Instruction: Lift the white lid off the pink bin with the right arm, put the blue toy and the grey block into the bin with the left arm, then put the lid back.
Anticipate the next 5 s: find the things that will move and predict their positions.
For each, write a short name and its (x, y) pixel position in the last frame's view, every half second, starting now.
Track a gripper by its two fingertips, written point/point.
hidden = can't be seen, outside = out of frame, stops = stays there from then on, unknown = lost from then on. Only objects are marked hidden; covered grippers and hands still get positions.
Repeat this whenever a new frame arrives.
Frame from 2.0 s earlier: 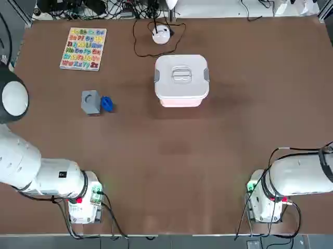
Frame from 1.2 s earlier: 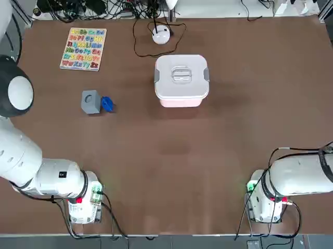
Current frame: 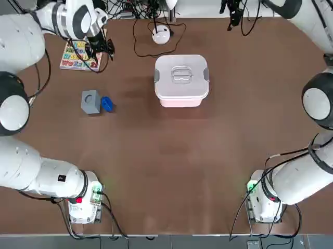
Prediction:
white lid: (182, 77) (182, 77) (182, 77) (182, 77) (182, 77) (182, 77) (183, 76) (184, 74) (190, 66) (215, 47) (231, 41)
blue toy: (107, 104) (107, 104) (107, 104) (107, 104) (107, 101) (105, 87) (106, 72) (107, 55) (115, 40) (148, 47) (171, 56)
left gripper: (97, 63)/(112, 61) (100, 82)/(114, 80) (100, 93)/(113, 92) (101, 101)/(113, 99) (101, 100)/(112, 98) (100, 86)/(110, 84) (101, 70)/(110, 68) (102, 54)/(112, 51) (109, 39)/(119, 37) (143, 47)/(153, 44) (166, 55)/(176, 53)
right gripper: (228, 31)/(221, 13) (209, 45)/(206, 28) (190, 64)/(189, 50) (186, 73)/(187, 60) (184, 79)/(184, 68) (183, 77)/(183, 71) (183, 74)/(184, 70) (185, 70)/(186, 67) (190, 62)/(191, 59) (216, 43)/(216, 39) (233, 36)/(233, 33)

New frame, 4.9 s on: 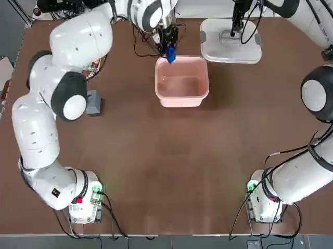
blue toy: (170, 54) (174, 65) (170, 79) (169, 81) stops
grey block: (91, 102) (91, 102) (91, 102) (91, 102) (91, 102) (91, 102) (91, 102) (91, 102) (89, 100) (99, 77) (116, 57)
left gripper: (165, 53)/(175, 51) (169, 63)/(179, 61) (155, 54)/(168, 49) (119, 50)/(135, 44) (99, 69)/(113, 65) (91, 89)/(104, 86) (88, 98)/(98, 96) (87, 99)/(96, 97) (87, 97)/(95, 95) (98, 72)/(106, 70) (114, 50)/(123, 46)

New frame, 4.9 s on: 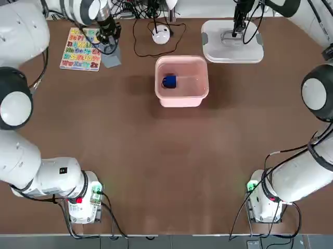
white lid: (233, 42) (233, 42) (233, 42) (233, 42) (230, 42) (213, 46) (194, 53) (187, 63) (185, 68) (184, 72) (183, 74)
grey block: (110, 56) (138, 62) (167, 68) (181, 82) (187, 84) (188, 84) (188, 84) (188, 84) hidden hidden hidden
left gripper: (108, 48)/(117, 45) (137, 55)/(145, 51) (165, 61)/(174, 58) (172, 63)/(184, 59) (152, 43)/(168, 38) outside outside outside outside outside outside
right gripper: (234, 37)/(234, 34) (234, 37)/(234, 34) (234, 37)/(234, 34) (234, 37)/(234, 34) (232, 37)/(232, 33) (215, 42)/(215, 38) (196, 49)/(197, 46) (188, 60)/(189, 56) (187, 64)/(187, 60) (186, 68)/(186, 65) (184, 70)/(185, 66)

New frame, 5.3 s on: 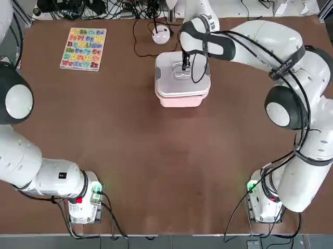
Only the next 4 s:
right gripper: (184, 71)/(184, 67) (184, 72)/(184, 68) (182, 77)/(183, 69) (182, 80)/(182, 69) (184, 79)/(183, 66) (188, 70)/(188, 56) (207, 55)/(203, 40) (246, 35)/(233, 24) (288, 20)/(268, 14)

